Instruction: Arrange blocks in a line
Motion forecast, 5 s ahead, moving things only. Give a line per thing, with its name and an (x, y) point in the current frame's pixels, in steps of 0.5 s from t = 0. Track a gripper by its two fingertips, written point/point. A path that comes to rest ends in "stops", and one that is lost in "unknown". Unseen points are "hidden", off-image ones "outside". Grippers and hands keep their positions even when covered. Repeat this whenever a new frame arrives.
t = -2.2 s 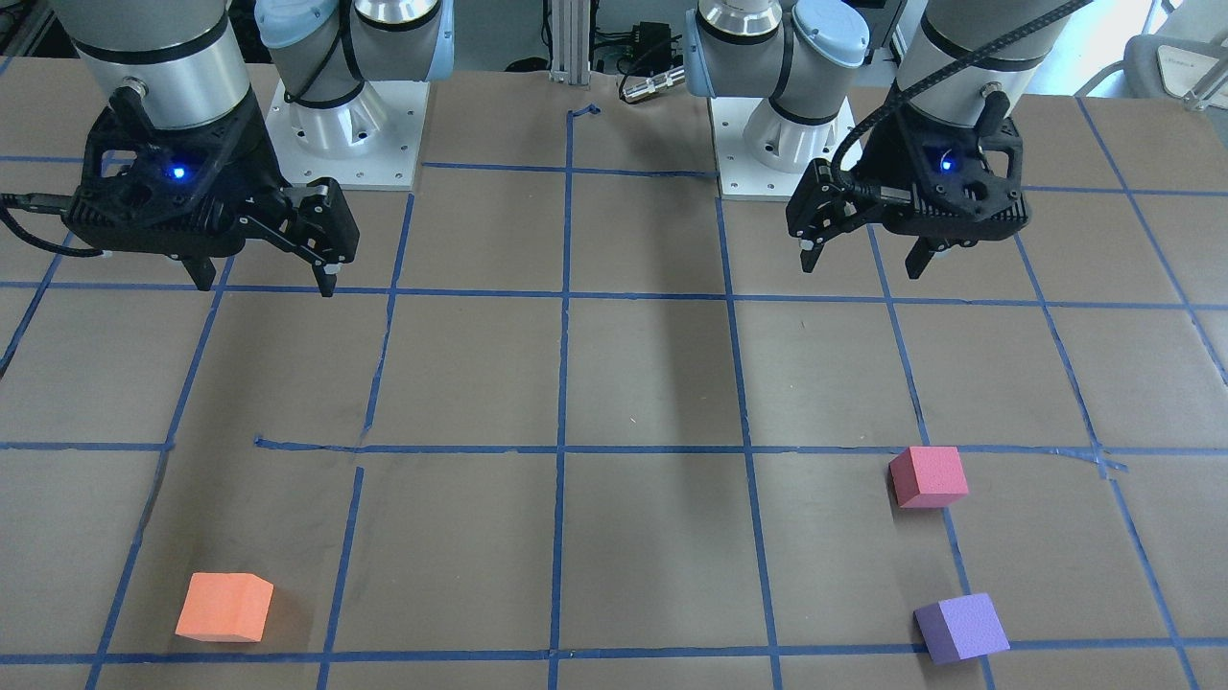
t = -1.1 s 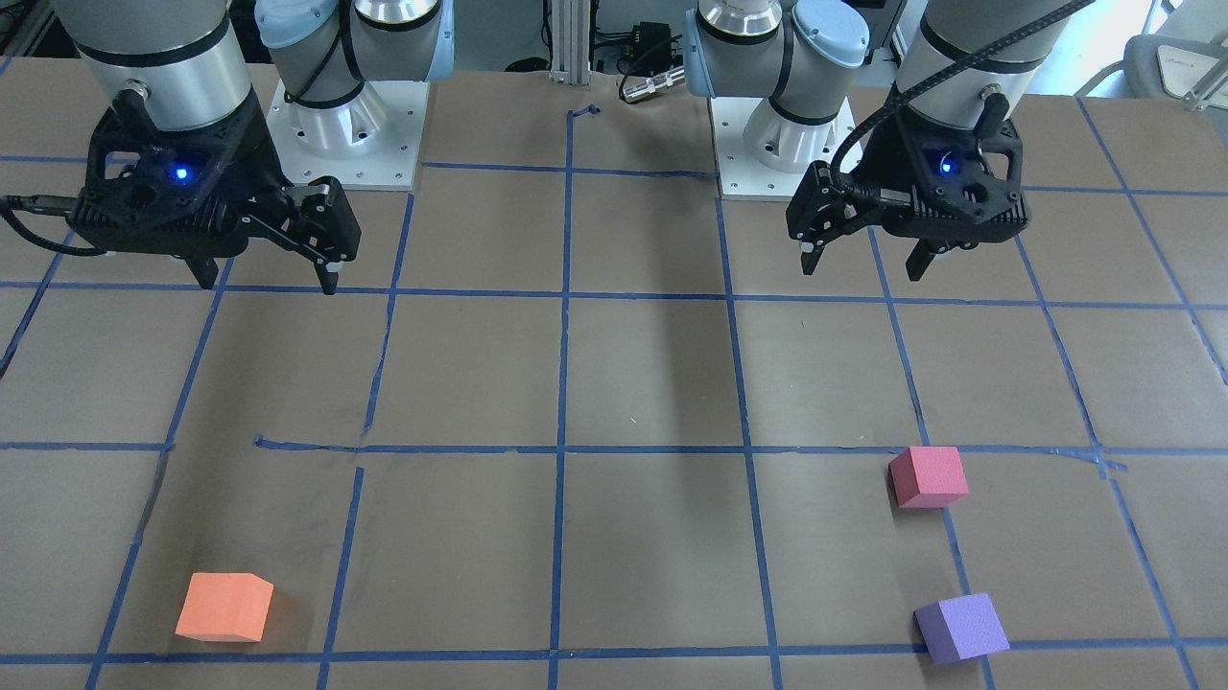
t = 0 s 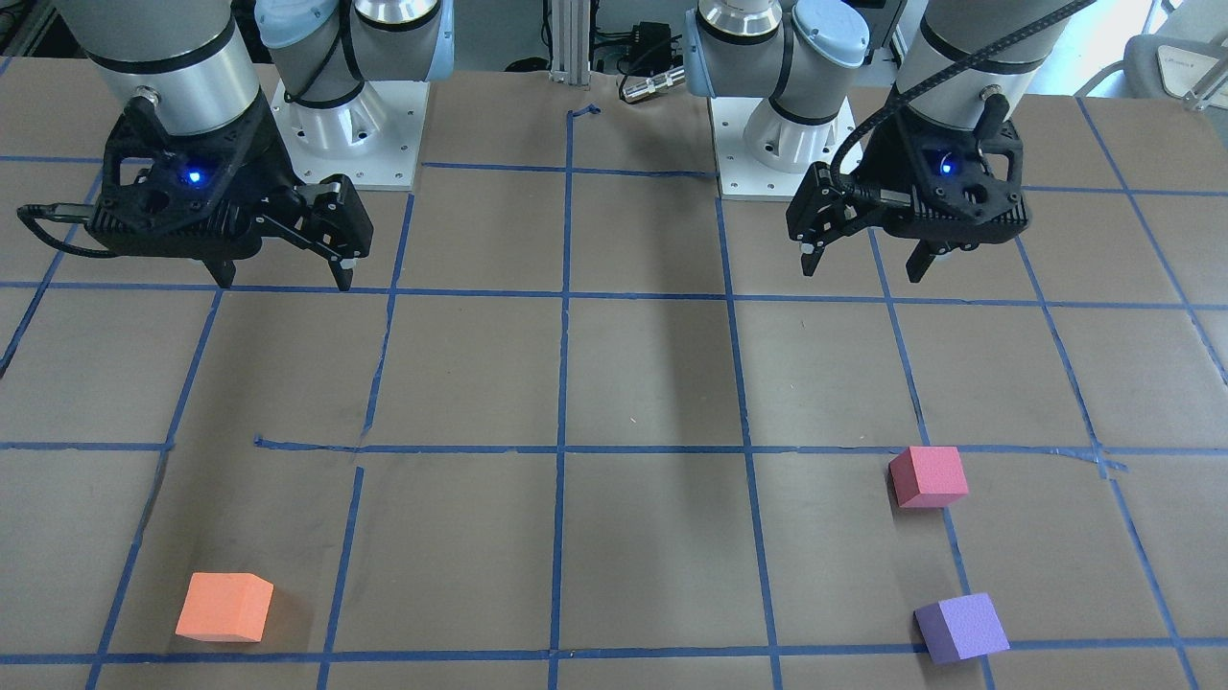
orange block: (226, 608) (226, 608) (226, 608) (226, 608) (226, 608) (226, 608) (226, 608) (226, 608) (226, 609) (243, 612) (393, 614)
robot's right gripper: (344, 283)/(235, 280) (345, 283)/(236, 280) (346, 282)/(237, 279) (336, 292)/(227, 289) (280, 419)/(174, 412) (270, 562)/(177, 559) (254, 601)/(166, 600) (251, 607)/(168, 608) (252, 611)/(184, 612) (255, 621)/(201, 622) (397, 641)/(345, 643)

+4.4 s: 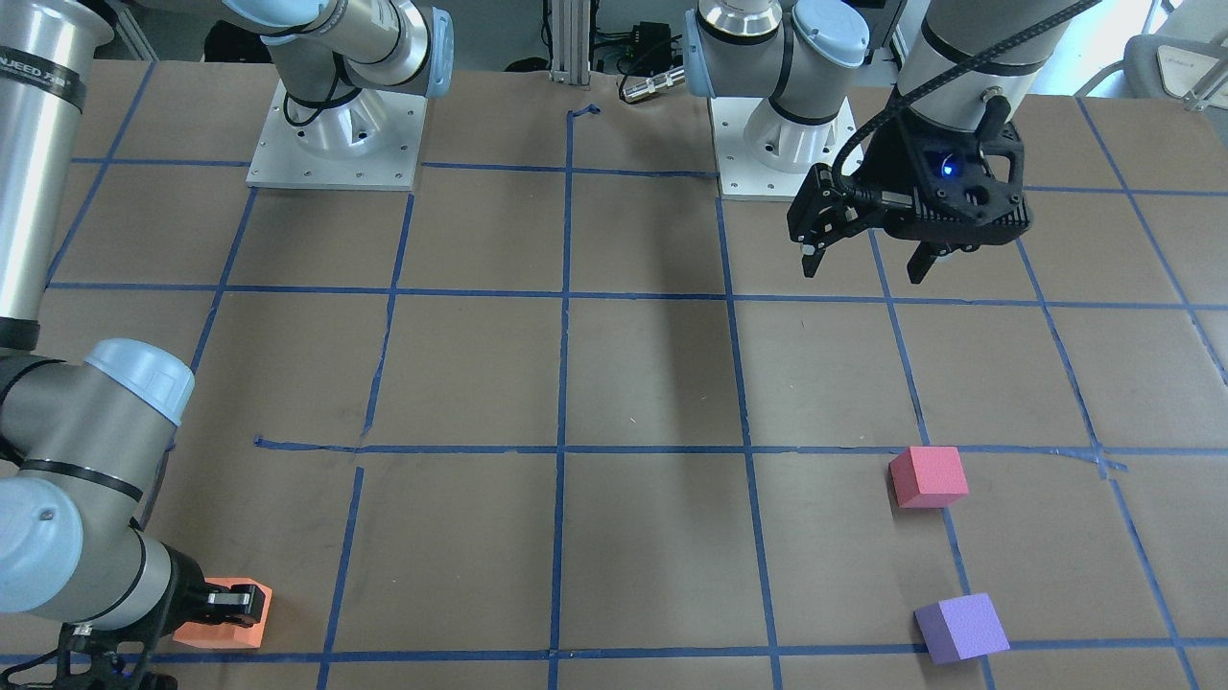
orange block: (224, 611) (374, 614) (524, 616) (612, 613) (630, 605) (635, 598) (635, 598) (635, 598) (635, 598) (635, 598) (645, 599)
robot's left gripper: (905, 278)/(809, 273) (906, 279)/(810, 274) (909, 279)/(813, 274) (921, 280)/(825, 275) (927, 281)/(830, 274) (927, 282)/(830, 274) (926, 297)/(829, 290) (862, 378)/(767, 363) (765, 491)/(677, 474) (694, 579)/(613, 560) (675, 608)/(598, 591)
robot's right gripper: (251, 618)/(197, 619) (373, 644)/(321, 646) (563, 619)/(512, 618) (642, 603)/(594, 603) (657, 591)/(608, 592) (663, 582)/(579, 586) (585, 522)/(478, 523) (429, 316)/(303, 311) (408, 218)/(291, 212) (412, 200)/(300, 195) (412, 200)/(300, 196)

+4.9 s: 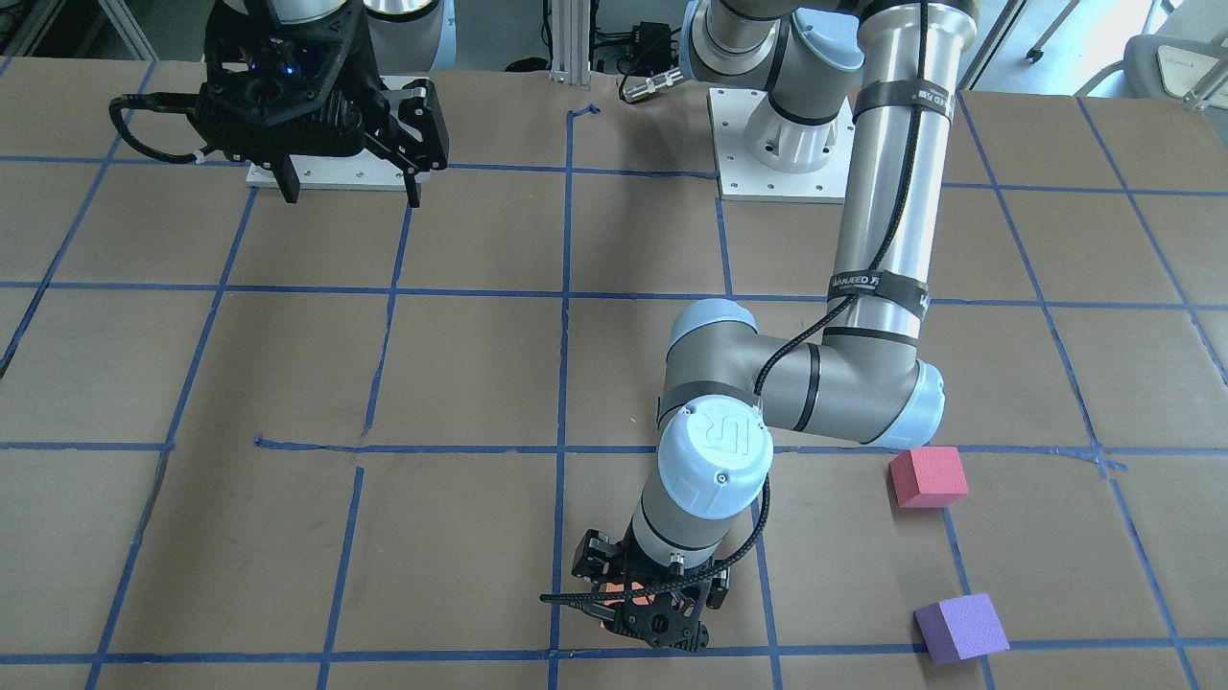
orange block: (635, 598) (670, 603) (706, 608) (741, 613) (851, 582) (965, 550) (958, 551) stops
robot's left gripper: (676, 604)/(598, 586) (673, 610)/(597, 595) (657, 609)/(611, 602) (754, 605)/(704, 603) (902, 579)/(854, 584) (981, 550)/(936, 556) (987, 541)/(944, 545) (976, 552)/(933, 554) stops
robot's right gripper: (412, 200)/(300, 196) (410, 201)/(298, 196) (410, 200)/(298, 196) (410, 200)/(298, 195) (409, 235)/(295, 232) (360, 261)/(241, 257) stops

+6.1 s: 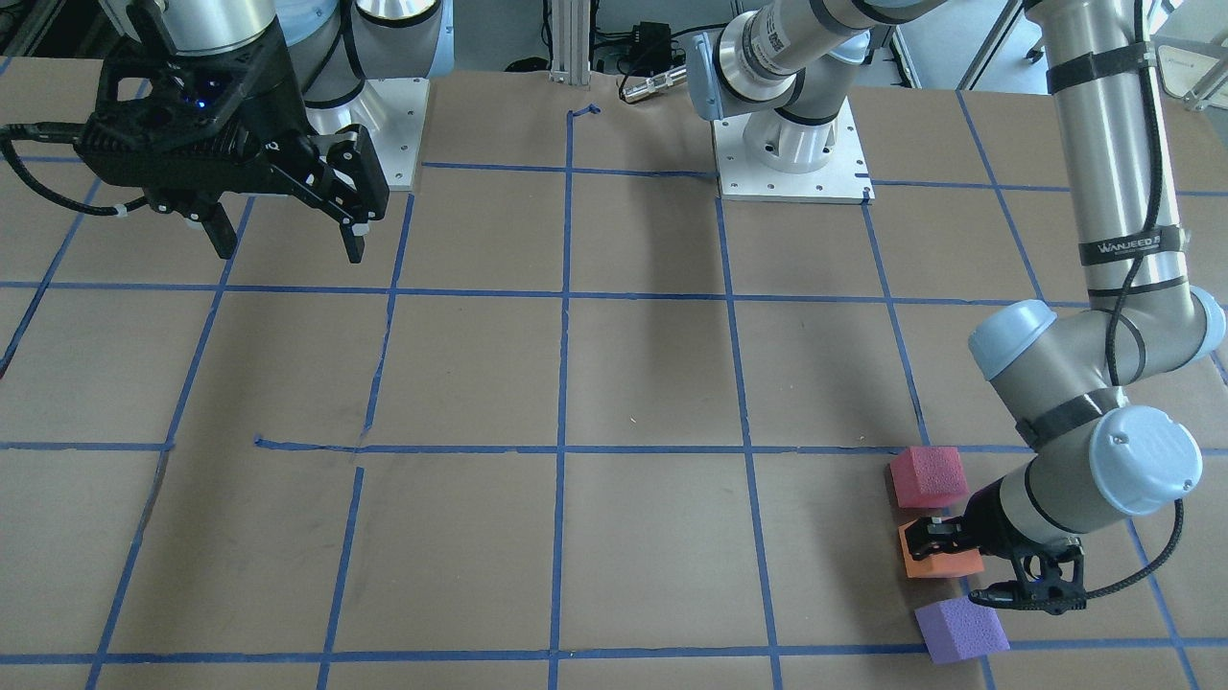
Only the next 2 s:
robot's left gripper: (956, 554)/(916, 554) (987, 568)/(923, 569) (992, 539)/(918, 535) (940, 408)/(848, 394) (875, 284)/(781, 273)

